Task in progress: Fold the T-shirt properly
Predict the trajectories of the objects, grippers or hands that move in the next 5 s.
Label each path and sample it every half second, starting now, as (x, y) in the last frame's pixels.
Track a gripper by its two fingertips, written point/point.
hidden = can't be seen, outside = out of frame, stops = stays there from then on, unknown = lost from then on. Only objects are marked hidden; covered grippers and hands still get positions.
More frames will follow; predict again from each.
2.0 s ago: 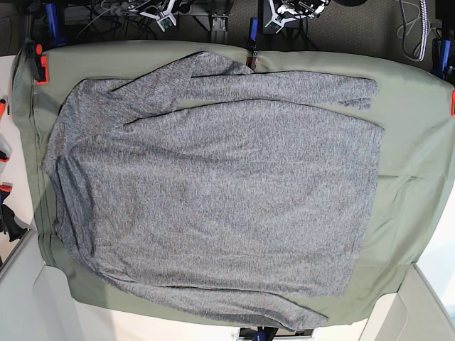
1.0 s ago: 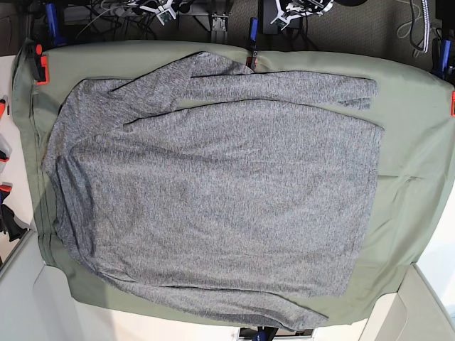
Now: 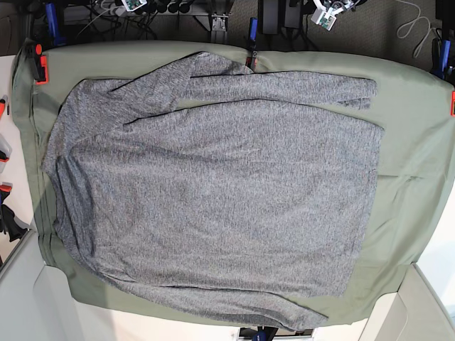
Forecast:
grey long-sleeved T-shirt: (210, 187) (210, 187) (210, 187) (210, 187) (210, 187) (210, 187) (210, 187) (210, 188) (212, 195) (213, 207) (214, 207)
robot's left gripper: (295, 15)/(281, 9) (333, 38)/(314, 31) (364, 65)/(343, 57) (372, 75)/(348, 65) (384, 97)/(360, 86) (375, 97)/(352, 88) (374, 98)/(352, 90) (363, 93)/(361, 93) (396, 115)/(394, 115) (370, 148)/(369, 148) (377, 153)/(361, 149)
robot's right gripper: (160, 8)/(148, 14) (154, 23)/(140, 29) (113, 67)/(93, 71) (80, 105)/(61, 104) (80, 99)/(53, 96) (81, 103)/(55, 99) (94, 109)/(68, 105) (91, 109)/(90, 109) (88, 132)/(87, 132) (86, 173)/(85, 172) (96, 175)/(78, 171)

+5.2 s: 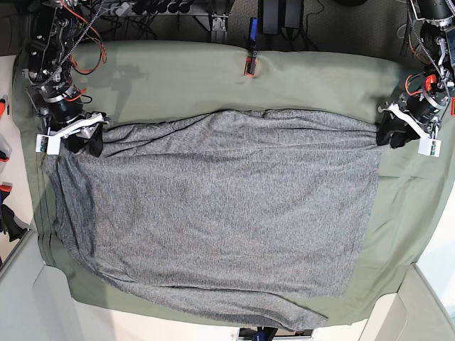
grey long-sleeved T-shirt: (214, 207) (214, 207) (214, 207) (214, 207) (214, 207) (217, 212) (219, 220) (218, 232) (214, 238) stops
robot's left gripper: (392, 149)/(377, 147) (401, 145)/(386, 143) (392, 129)/(378, 128) (394, 140)/(377, 141) (377, 144)/(360, 142) (389, 147)/(387, 147) (404, 175)/(402, 175) (379, 218)/(377, 217) (375, 229)/(367, 227) (392, 227)/(378, 225) (364, 194)/(349, 190)
robot's right gripper: (95, 174)/(77, 171) (86, 170)/(69, 167) (71, 152)/(55, 145) (67, 160)/(51, 153) (72, 164)/(58, 156) (64, 167)/(64, 166) (53, 207)/(52, 206) (54, 219)/(53, 218) (58, 219)/(57, 219) (59, 218)/(45, 210) (57, 195)/(43, 187)

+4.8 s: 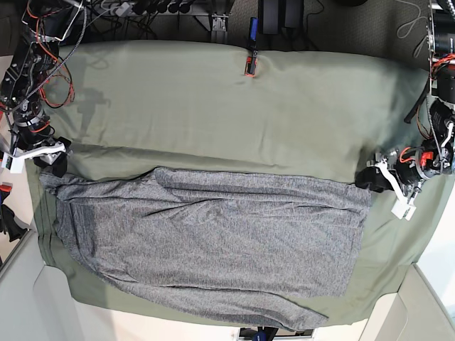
robot's left gripper: (369, 193)/(354, 189) (365, 194)/(351, 192) (367, 200)/(351, 199) (358, 208)/(342, 207) (356, 211)/(341, 210) (357, 210)/(341, 209) (357, 210)/(341, 208) (357, 209)/(341, 208) (358, 207)/(341, 207) (347, 213)/(329, 214) (346, 215)/(343, 215)
robot's right gripper: (59, 196)/(44, 189) (59, 199)/(45, 190) (67, 202)/(54, 192) (81, 206)/(68, 195) (61, 214)/(47, 204) (103, 206)/(88, 198) (71, 193)/(56, 185) (88, 197)/(74, 188) (89, 214)/(71, 202) (90, 220)/(72, 209) (91, 224)/(89, 223)

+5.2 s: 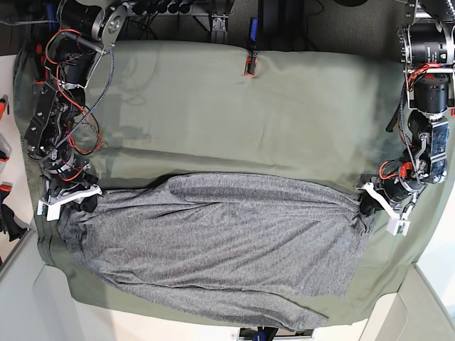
grey long-sleeved T-shirt: (214, 241) (225, 221) (229, 179) (226, 159) (223, 155) stops
robot's left gripper: (362, 215)/(360, 214) (387, 196)/(385, 195) (410, 138)/(408, 137) (395, 121)/(392, 120) (405, 123)/(391, 118) (411, 149)/(397, 145) (406, 143)/(392, 137) (423, 113)/(402, 106) (441, 152)/(420, 148) (416, 175)/(396, 172) (398, 216)/(378, 215)
robot's right gripper: (90, 228)/(89, 228) (86, 183)/(84, 183) (76, 129)/(74, 129) (66, 111)/(64, 111) (69, 115)/(56, 113) (43, 186)/(28, 182) (84, 197)/(70, 194) (80, 194)/(66, 191) (83, 194)/(68, 191) (75, 191)/(74, 191) (68, 192)/(67, 192)

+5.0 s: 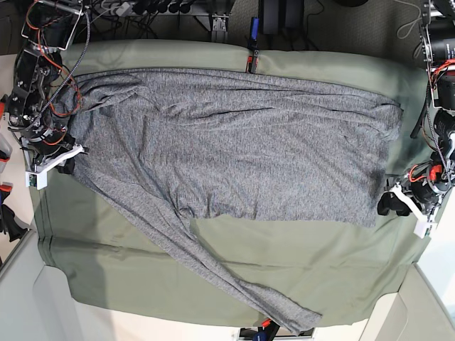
grey long-sleeved T-shirt: (223, 155) (223, 155) (225, 156) (218, 150) (212, 143) (206, 136) (205, 135) (205, 135) (205, 135) (210, 133) (213, 129)
robot's left gripper: (398, 216)/(378, 215) (384, 223)/(365, 226) (386, 241)/(385, 241) (385, 214)/(383, 213) (410, 190)/(409, 189) (412, 165)/(411, 165) (412, 160)/(396, 154) (407, 160)/(392, 154) stops
robot's right gripper: (68, 192)/(67, 192) (68, 192)/(67, 192) (67, 192)/(66, 191) (58, 184)/(57, 184) (34, 160)/(33, 160) (34, 140)/(33, 140) (41, 158)/(25, 156) (96, 222)/(78, 221) (143, 216)/(121, 217) (150, 218)/(149, 218) (144, 159)/(143, 160)

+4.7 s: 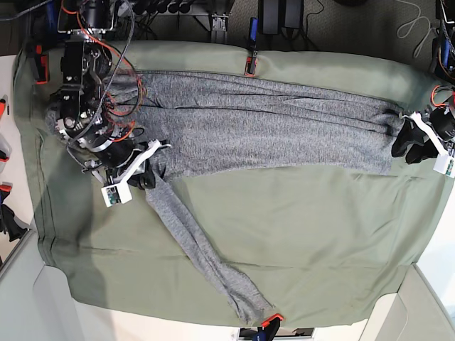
grey long-sleeved T-shirt: (212, 131) (213, 128) (213, 128) (213, 128) (215, 128) (219, 126) (220, 126) (222, 125) (223, 125) stops
robot's left gripper: (407, 164)/(391, 158) (407, 163)/(391, 157) (407, 163)/(391, 157) (407, 163)/(391, 157) (407, 162)/(391, 155) (406, 162)/(391, 156) (406, 162)/(391, 155) (406, 160)/(391, 154) (402, 156)/(387, 150) (401, 154)/(386, 148) (408, 161)/(393, 155)
robot's right gripper: (150, 205)/(149, 205) (137, 149)/(136, 149) (134, 218)/(107, 221) (165, 222)/(142, 221) (194, 220)/(177, 220) (218, 222)/(216, 222) (244, 188)/(216, 198) (214, 245)/(185, 247) (206, 242)/(177, 242) (214, 233)/(201, 234) (258, 231)/(257, 232)

